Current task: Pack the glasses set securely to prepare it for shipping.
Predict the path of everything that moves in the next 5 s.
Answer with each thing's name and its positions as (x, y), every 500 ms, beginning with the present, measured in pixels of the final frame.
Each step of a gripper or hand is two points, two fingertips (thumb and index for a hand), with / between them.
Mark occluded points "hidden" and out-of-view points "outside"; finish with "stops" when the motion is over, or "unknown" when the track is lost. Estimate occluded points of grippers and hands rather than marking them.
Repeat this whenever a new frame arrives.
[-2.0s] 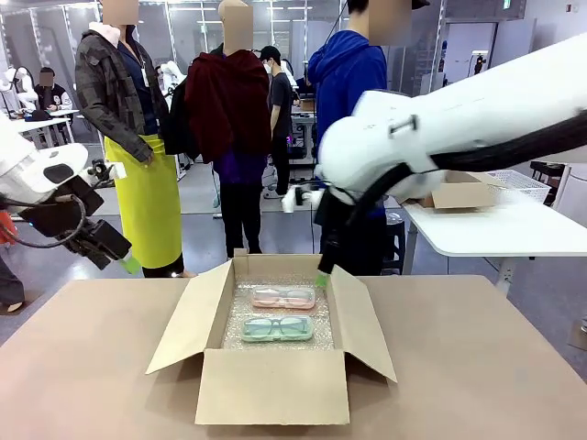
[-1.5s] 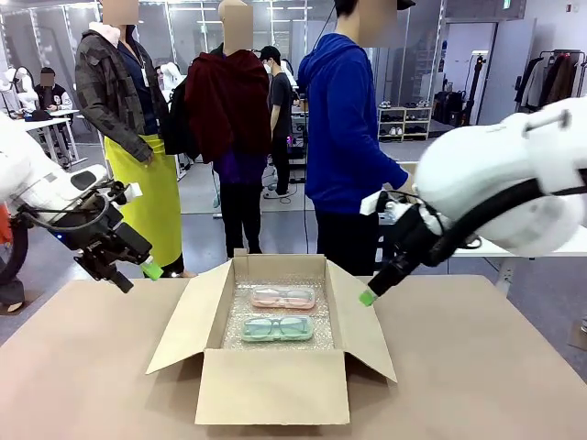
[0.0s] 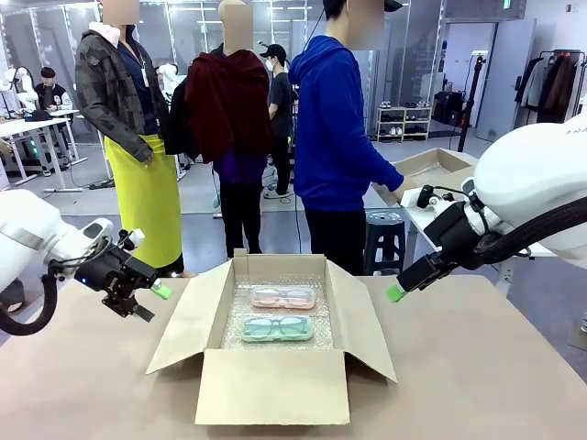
cardboard box with glasses cases: (273, 335) (273, 335) (274, 335) (275, 335) (275, 335) (276, 335) (276, 335) (255, 332) (202, 329) (147, 330) (105, 330)
pink glasses case: (283, 298) (283, 298) (283, 298) (284, 297) (285, 297) (286, 298) (286, 298) (270, 296) (229, 293) (184, 293) (147, 293)
green glasses case: (277, 328) (277, 328) (277, 328) (278, 327) (281, 328) (282, 329) (282, 329) (264, 326) (218, 323) (166, 324) (123, 324)
robot's left gripper: (170, 297)/(153, 318) (171, 300)/(160, 326) (180, 300)/(171, 328) (188, 303)/(182, 324) (183, 295)/(182, 303) (184, 302)/(184, 302) (184, 302)/(184, 302) (170, 301)/(170, 301) (121, 303)/(121, 303) (58, 301)/(58, 301) (3, 302)/(3, 302)

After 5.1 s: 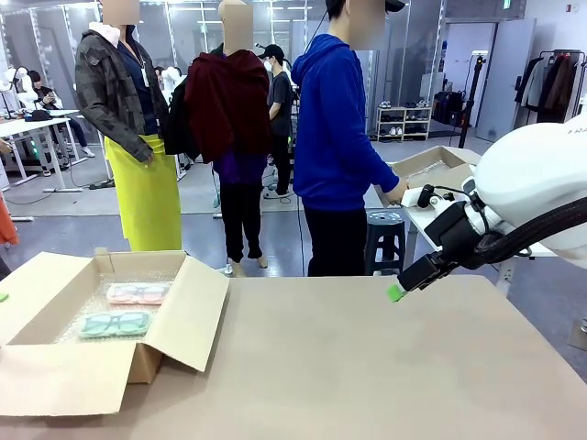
cardboard box with only bubble wrap: (436, 177) (429, 171) (429, 154) (393, 157) (367, 160) (382, 164) (393, 174) (348, 229) (305, 291) (287, 327) (284, 335)
hand on the left: (409, 183)/(406, 199) (404, 182)/(400, 196) (395, 170)/(393, 184) (350, 169)/(357, 186) (314, 168)/(325, 187) (315, 171)/(317, 188) (328, 191)/(329, 204) (311, 178)/(300, 194) (274, 214)/(256, 225) (253, 242)/(236, 250) (245, 253)/(232, 260)
hand on the right: outside outside (396, 159)/(403, 162) (404, 147)/(412, 165) (415, 143)/(422, 170) (437, 166)/(428, 181) outside (374, 197)/(383, 206) (342, 228)/(354, 234) (336, 253)/(346, 257) (343, 262)/(350, 265)
robot's left gripper: (1, 301)/(1, 301) (3, 299)/(3, 302) outside outside (13, 210)/(19, 221) (81, 257)/(85, 250) (116, 286)/(116, 266) stops

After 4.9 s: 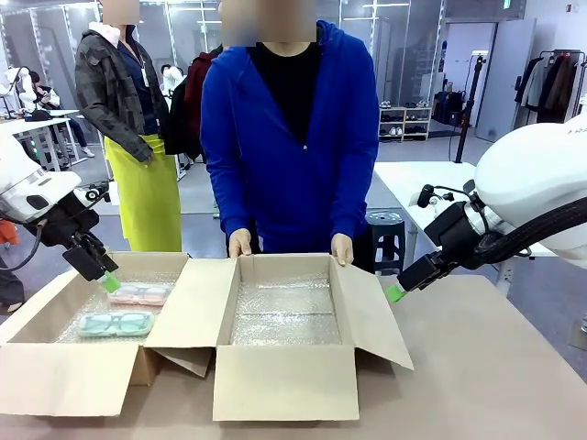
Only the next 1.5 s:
hand on the left: (249, 254)/(234, 259) (239, 254)/(229, 263) (279, 256)/(270, 265) (338, 255)/(330, 262)
hand on the right: (342, 264)/(349, 265) (355, 258)/(358, 264) (371, 242)/(371, 247) (375, 221)/(376, 225)

